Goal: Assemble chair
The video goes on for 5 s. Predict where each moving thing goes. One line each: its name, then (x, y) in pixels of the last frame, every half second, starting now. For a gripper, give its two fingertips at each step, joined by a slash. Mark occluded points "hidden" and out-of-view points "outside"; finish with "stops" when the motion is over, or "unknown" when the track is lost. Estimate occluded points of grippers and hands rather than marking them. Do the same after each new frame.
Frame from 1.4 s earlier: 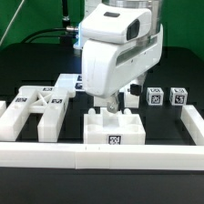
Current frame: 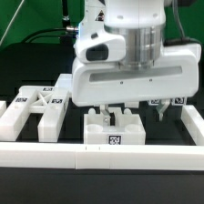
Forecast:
white chair seat: (114, 127) (114, 127) (113, 127) (112, 128) (135, 130) (155, 132) (159, 132) stops
gripper: (115, 124)/(152, 121) (118, 133)/(155, 130) (133, 132)/(140, 131) (136, 132)/(137, 131) (156, 133)/(158, 133) (180, 136)/(182, 135) (184, 136)/(185, 136) (169, 129)/(189, 127) (154, 105)/(193, 103) (142, 92)/(178, 90) (129, 90)/(162, 89)

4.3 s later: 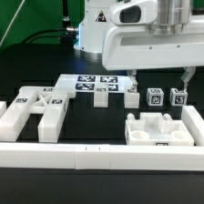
gripper: (141, 91)/(177, 89) (139, 93)/(174, 91) (121, 91)/(153, 90) (112, 92)/(142, 91) (107, 91)/(137, 90) (110, 88)/(141, 90) (118, 96)/(150, 98) (118, 98)/(149, 100) (119, 99)/(150, 100) (116, 98)/(146, 99) (125, 98)/(139, 99)

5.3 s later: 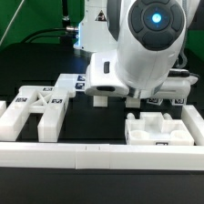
white chair leg: (133, 95) (140, 83) (139, 83) (139, 80) (141, 85) (145, 83) (151, 81) (158, 86) (175, 93) (178, 101) (181, 108)
gripper: (126, 98)/(139, 99) (131, 85)/(146, 85) (130, 87)/(145, 86) (130, 82)/(145, 81) (132, 81)/(148, 80) (133, 85)/(150, 84) (145, 74)/(164, 73) (148, 80)/(167, 79) (164, 83)/(184, 82) (178, 95)/(196, 94) (183, 100)/(201, 99)

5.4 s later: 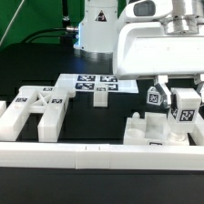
white chair leg: (183, 114) (183, 115) (182, 116) (181, 117) (181, 117) (181, 117) (181, 117) (181, 117) (180, 116) (179, 116) (182, 115)
gripper: (176, 105)/(194, 105) (176, 107)/(193, 106) (168, 109)/(198, 107) (159, 105)/(199, 104) (150, 92)/(192, 91) (153, 98)/(194, 95) (157, 99)/(198, 94) (158, 104)/(199, 99) (166, 105)/(191, 101) (169, 103)/(189, 102) (174, 100)/(193, 102)

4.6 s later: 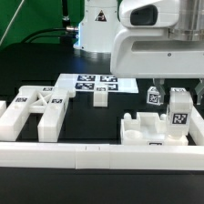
white chair seat: (153, 132) (160, 132) (166, 132) (169, 132) stops
white chair leg: (179, 116) (183, 115) (188, 115) (192, 115) (193, 115) stops
gripper: (169, 102)/(189, 102) (176, 100)/(195, 103) (183, 99)/(200, 103) (194, 99)/outside (188, 97)/outside (178, 100)/outside (171, 105)/outside (175, 107)/outside (186, 106)/(202, 105) (186, 105)/outside (189, 104)/outside

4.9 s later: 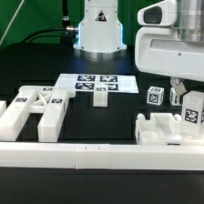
gripper: (188, 104)/outside (189, 104)/outside (176, 103)/outside (175, 105)/outside (177, 109)/outside (187, 108)/(202, 105) (186, 108)/outside (188, 105)/outside (189, 105)/outside (177, 104)/outside (177, 107)/outside

